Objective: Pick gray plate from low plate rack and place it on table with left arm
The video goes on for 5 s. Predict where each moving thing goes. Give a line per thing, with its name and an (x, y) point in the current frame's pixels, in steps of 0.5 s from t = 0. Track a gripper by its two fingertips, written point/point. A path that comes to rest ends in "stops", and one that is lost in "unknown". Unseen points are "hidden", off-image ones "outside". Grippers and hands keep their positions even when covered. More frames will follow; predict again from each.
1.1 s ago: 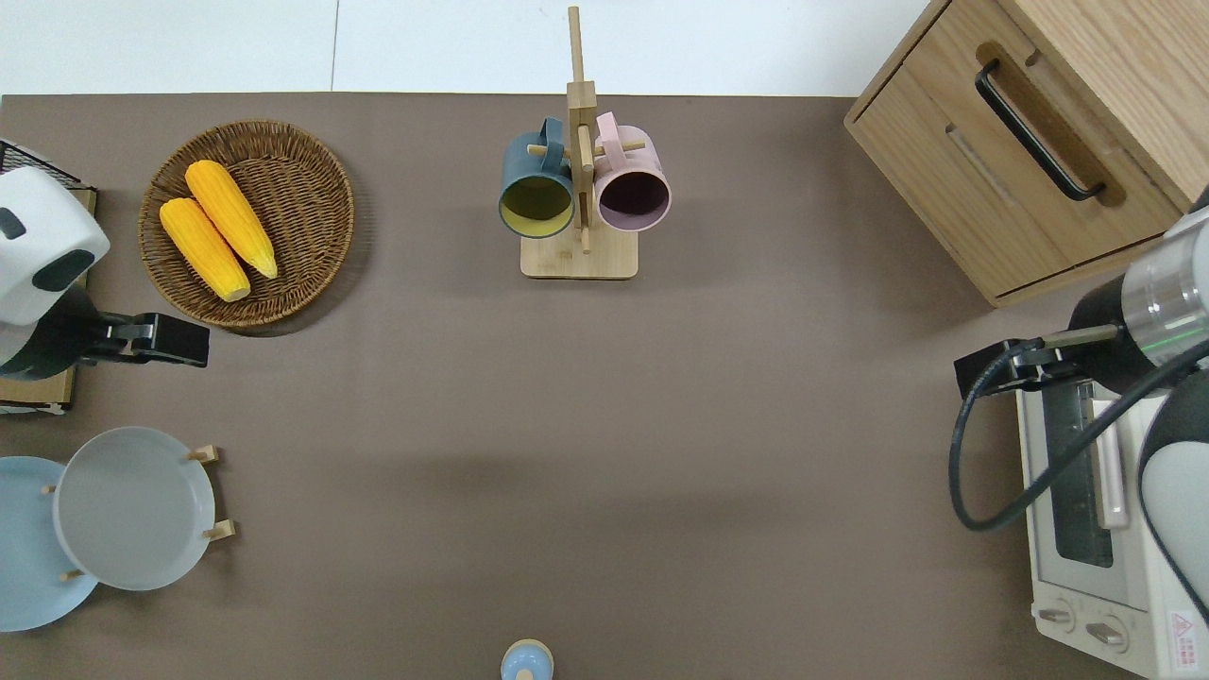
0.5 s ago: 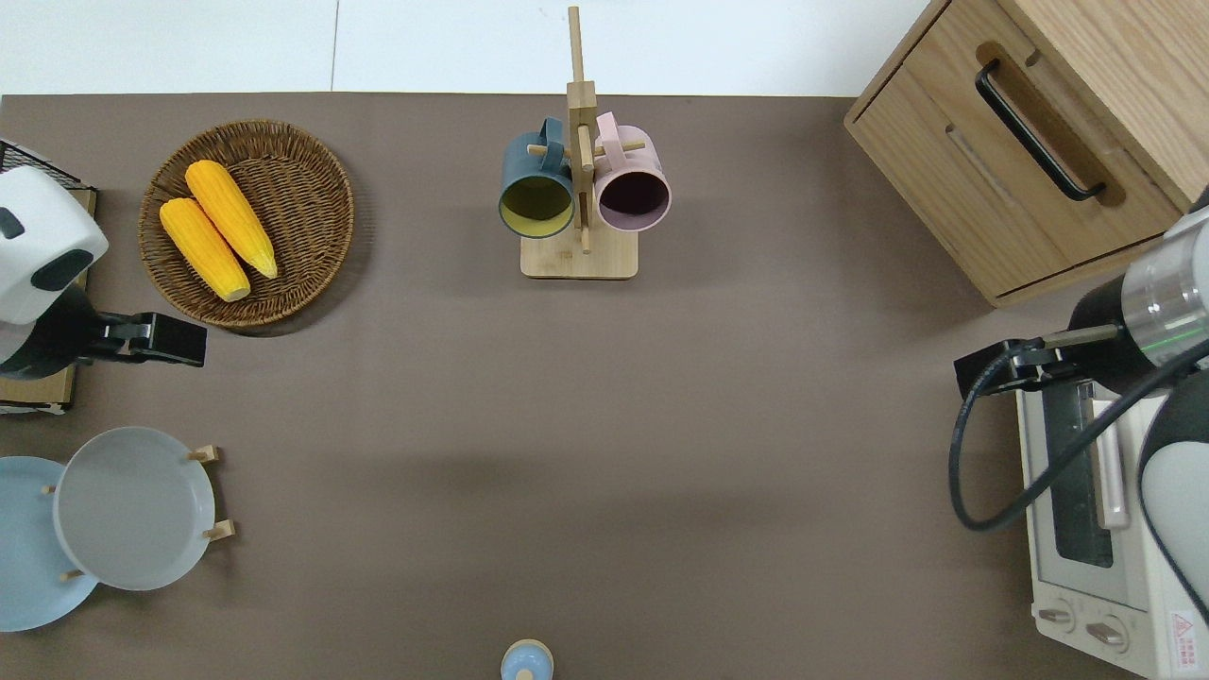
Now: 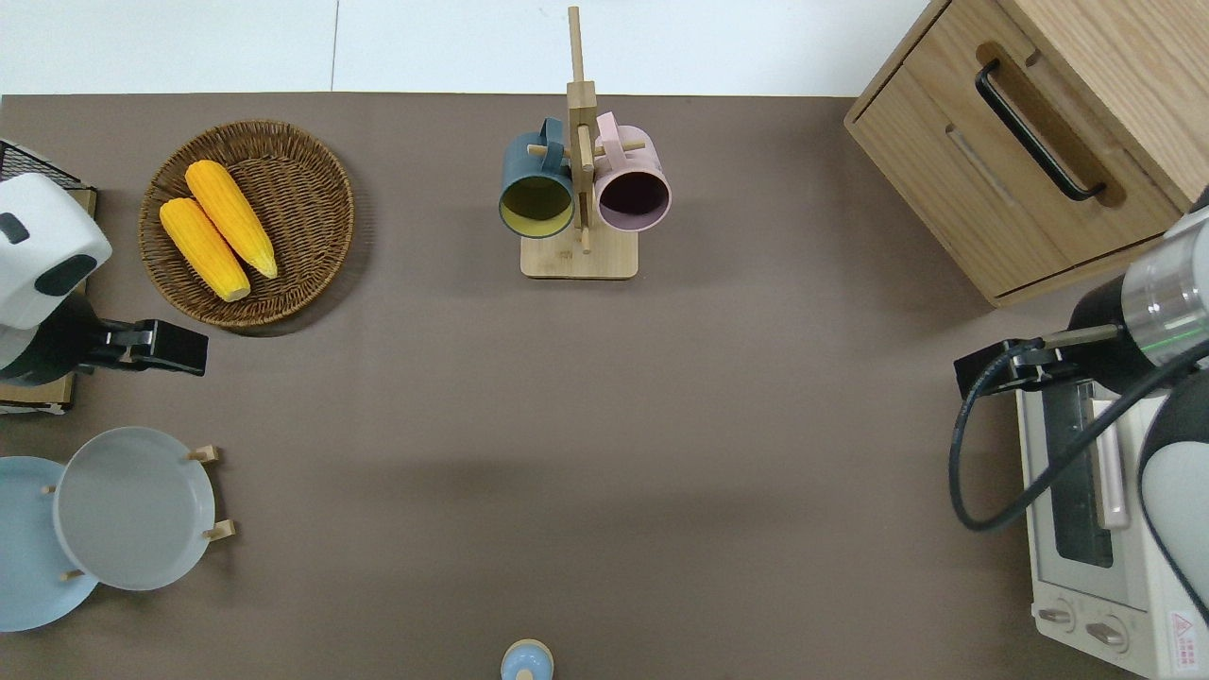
left gripper: (204, 351)/(202, 359) (206, 388)/(204, 395) (208, 451)/(206, 459) (136, 464)/(135, 471) (64, 476)/(64, 482) (47, 477)/(48, 482) (75, 476)/(74, 482) (102, 481)/(98, 486) (114, 485)/(109, 489) (100, 483)/(97, 487) (80, 481)/(78, 487)

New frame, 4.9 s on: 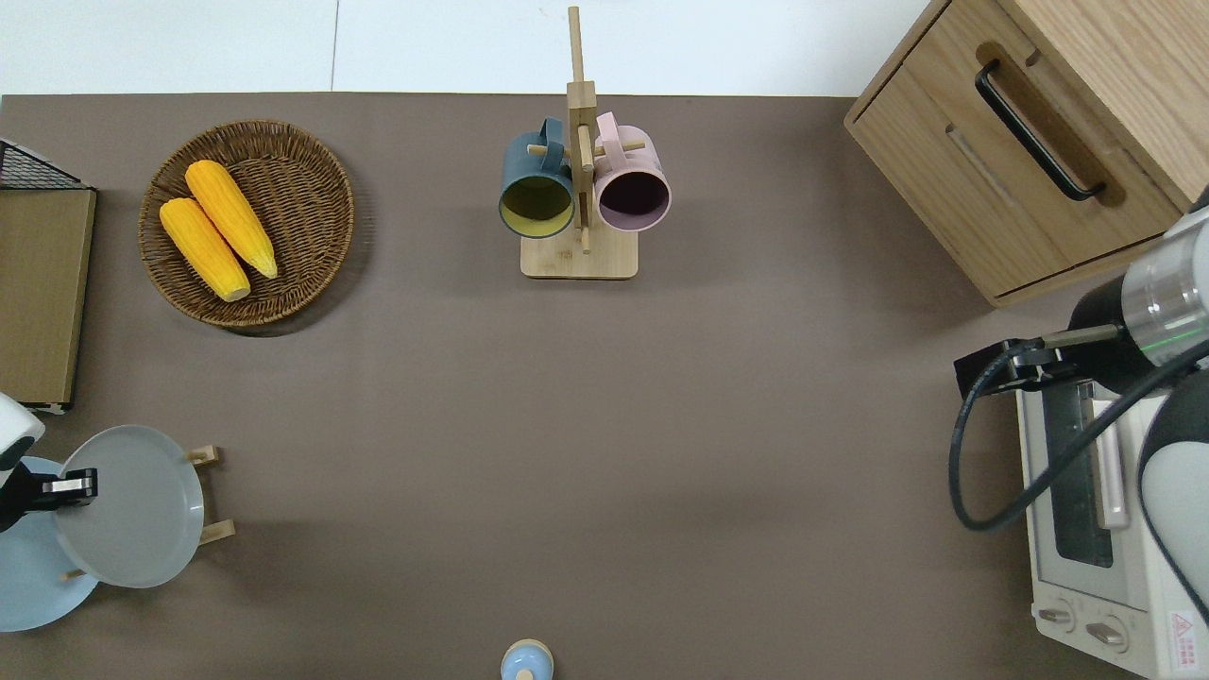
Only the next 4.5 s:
gray plate: (127, 506) (84, 510) (77, 509) (155, 496) (230, 490) (291, 489) (352, 488) (370, 487) stops
left gripper: (94, 482)/(93, 487) (39, 480)/(37, 486) (29, 477)/(27, 483) (110, 471)/(107, 476) (189, 468)/(185, 473) (255, 466)/(250, 472) (321, 465)/(315, 471) (319, 451)/(314, 457) (294, 433)/(288, 439) (268, 415)/(262, 421)

